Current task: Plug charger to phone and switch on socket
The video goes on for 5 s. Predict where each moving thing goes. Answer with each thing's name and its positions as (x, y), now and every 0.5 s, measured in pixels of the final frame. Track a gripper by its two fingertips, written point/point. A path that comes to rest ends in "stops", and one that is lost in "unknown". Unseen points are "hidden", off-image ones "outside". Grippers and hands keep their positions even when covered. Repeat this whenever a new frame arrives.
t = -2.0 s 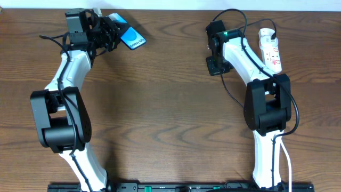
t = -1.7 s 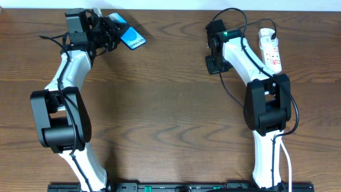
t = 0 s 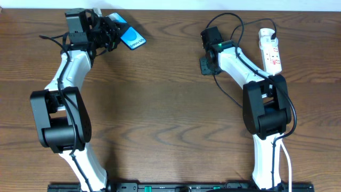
black charger cable: (241, 68) (241, 68) (241, 68) (240, 68) (239, 68) (235, 68) (232, 68) (230, 68) (224, 66) (219, 64) (214, 62)
robot's right gripper: (210, 69)/(211, 69) (210, 69)/(210, 69) (207, 68)/(209, 68) (208, 68)/(208, 68) (203, 68)/(203, 68) (190, 72)/(190, 72) (183, 73)/(183, 73) (175, 74)/(175, 74) (158, 69)/(158, 69) (149, 62)/(149, 62) (148, 60)/(148, 60)

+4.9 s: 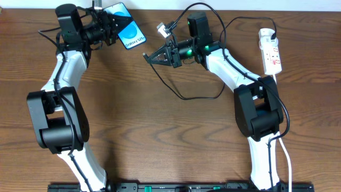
blue-screen smartphone: (125, 26) (127, 23) (129, 21) (129, 20) stops
robot's left gripper: (132, 21)/(132, 21) (136, 18)/(137, 17) (138, 17)/(138, 16) (138, 15)/(138, 15) (137, 15)/(137, 14) stops
robot's right gripper: (148, 61)/(148, 61) (147, 58)/(147, 58) (147, 56)/(147, 56) (149, 54)/(149, 54) (148, 51)/(148, 51) (146, 51)/(146, 51) (146, 51)/(146, 51) (146, 50)/(146, 50) (146, 50)/(146, 50) (148, 49)/(148, 49) (148, 48)/(148, 48)

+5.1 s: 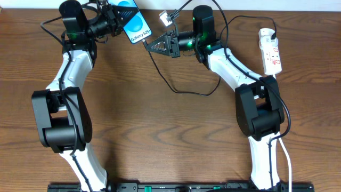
robot's left gripper: (139, 13)/(139, 12) (139, 13)/(139, 12) (141, 11)/(141, 11) (142, 13)/(142, 13) (143, 14)/(143, 14) (143, 13)/(143, 13) (145, 13)/(145, 13) (145, 12)/(145, 12) (145, 9)/(145, 9) (145, 7)/(145, 7) (144, 6)/(144, 6)
robot's right gripper: (148, 48)/(148, 48) (148, 48)/(148, 48) (148, 48)/(148, 48) (148, 49)/(148, 49) (148, 50)/(148, 50) (148, 48)/(148, 48) (148, 48)/(148, 48) (148, 47)/(148, 47) (150, 44)/(150, 44) (151, 42)/(151, 42) (150, 41)/(150, 41)

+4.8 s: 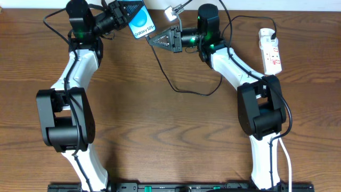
blue-screen smartphone: (135, 14) (135, 14) (136, 13) (137, 14) (141, 15) (139, 16) (133, 15) (125, 15) (123, 19) (125, 28) (134, 40)
black charger cable: (214, 58) (214, 58) (214, 58) (214, 58) (215, 59) (215, 59) (213, 59) (211, 58) (210, 60) (211, 64) (214, 69)
robot's left gripper: (144, 6)/(144, 6) (144, 6)/(144, 6) (146, 5)/(146, 5) (146, 5)/(146, 5) (150, 8)/(150, 8) (151, 10)/(151, 10) (144, 9)/(144, 9) (131, 7)/(131, 7) (132, 15)/(132, 15) (133, 23)/(133, 22) (143, 37)/(143, 37)
robot's right gripper: (150, 41)/(150, 41) (150, 40)/(150, 40) (150, 40)/(150, 40) (150, 40)/(150, 40) (151, 36)/(151, 35) (150, 34)/(153, 31) (149, 35)/(153, 30) (153, 39)/(159, 37) (158, 44)/(167, 44) (160, 47)/(172, 46) (160, 46)/(172, 45)

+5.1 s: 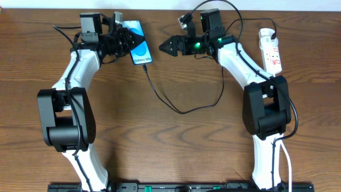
blue-screen smartphone: (136, 43) (136, 48) (149, 53) (152, 66) (153, 66) (152, 67) (152, 68) (151, 68) (150, 69) stops
black charger cable: (215, 70) (215, 73) (220, 76) (222, 80) stops
robot's left gripper: (143, 40)/(144, 39) (142, 45)/(143, 45) (155, 51)/(156, 51) (158, 65)/(159, 65) (158, 66)/(159, 65) (157, 67)/(158, 67) (157, 67)/(157, 67) (156, 67)/(157, 67) (155, 68)/(157, 67) stops
robot's right gripper: (161, 48)/(175, 48) (179, 38)/(202, 37) (192, 37)/(217, 36) stops

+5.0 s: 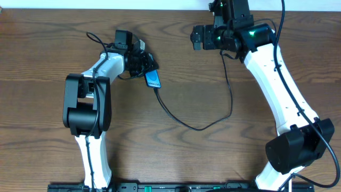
robot's left gripper: (154, 70)/(158, 68) (154, 70)/(159, 67) (153, 72)/(158, 69) (151, 73)/(159, 69) (146, 76)/(154, 70) (143, 79)/(152, 73) (141, 82)/(150, 76) (140, 82)/(150, 76) (131, 71)/(141, 65) (105, 47)/(123, 41) (96, 41)/(116, 35)
robot's right gripper: (192, 37)/(218, 36) (192, 37)/(218, 36) (192, 37)/(218, 36) (192, 37)/(218, 36) (192, 37)/(218, 36) (192, 37)/(218, 36) (192, 37)/(218, 36) (192, 37)/(218, 36) (192, 37)/(218, 36) (194, 37)/(219, 37) (226, 41)/(226, 41)

